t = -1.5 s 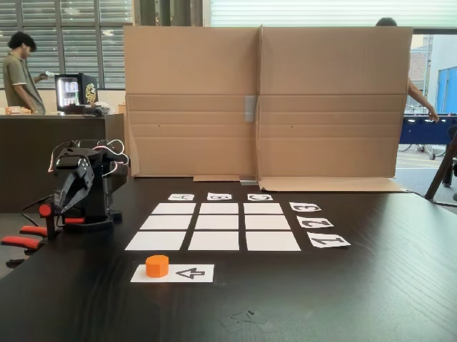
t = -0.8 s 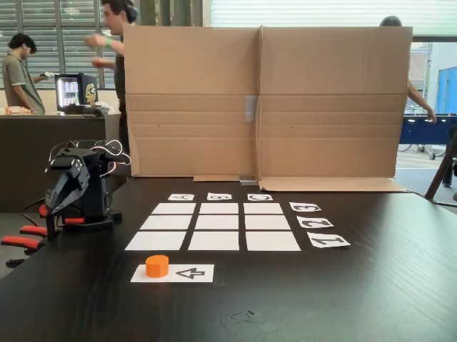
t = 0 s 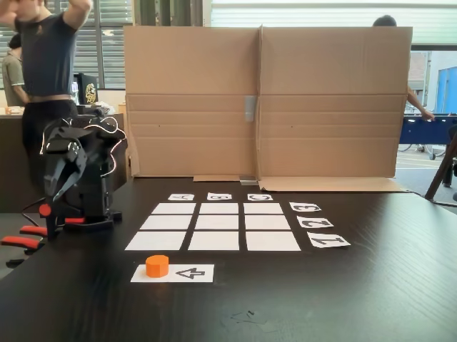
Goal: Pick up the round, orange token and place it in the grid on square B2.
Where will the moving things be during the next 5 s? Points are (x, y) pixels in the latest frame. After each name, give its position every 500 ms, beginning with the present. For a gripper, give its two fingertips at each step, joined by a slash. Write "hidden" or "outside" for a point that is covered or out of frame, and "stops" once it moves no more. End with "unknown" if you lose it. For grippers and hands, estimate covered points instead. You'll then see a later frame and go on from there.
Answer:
round orange token: (157, 266) (157, 266) (157, 266) (157, 266) (157, 266) (157, 266) (157, 266) (157, 266) (157, 267) (157, 267) (157, 243)
black robot gripper: (49, 202)/(54, 201) (68, 199)/(74, 198) (88, 196)/(94, 195) (108, 197)/(114, 197) (123, 216)/(138, 209) (126, 239)/(156, 231) (132, 252)/(177, 242) (142, 261)/(193, 252) (145, 267)/(178, 265) (147, 272)/(165, 276) (145, 250)/(164, 251)

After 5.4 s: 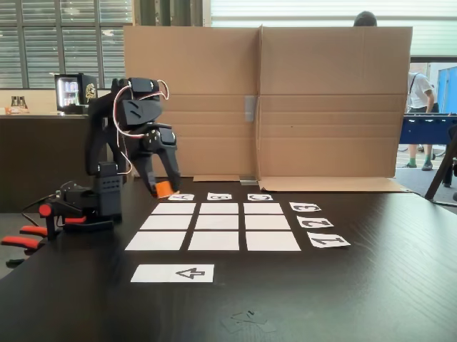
round orange token: (166, 189) (199, 160) (202, 172) (206, 187) (210, 203) (213, 212) (215, 217) stops
black robot gripper: (156, 197)/(176, 191) (190, 169)/(210, 160) (194, 179)/(212, 173) (198, 193)/(215, 191) (201, 208)/(219, 208) (205, 217)/(223, 217) (205, 222)/(235, 217) (199, 221)/(245, 191) (186, 212)/(213, 143) (116, 217)/(121, 212) (44, 216)/(49, 214)

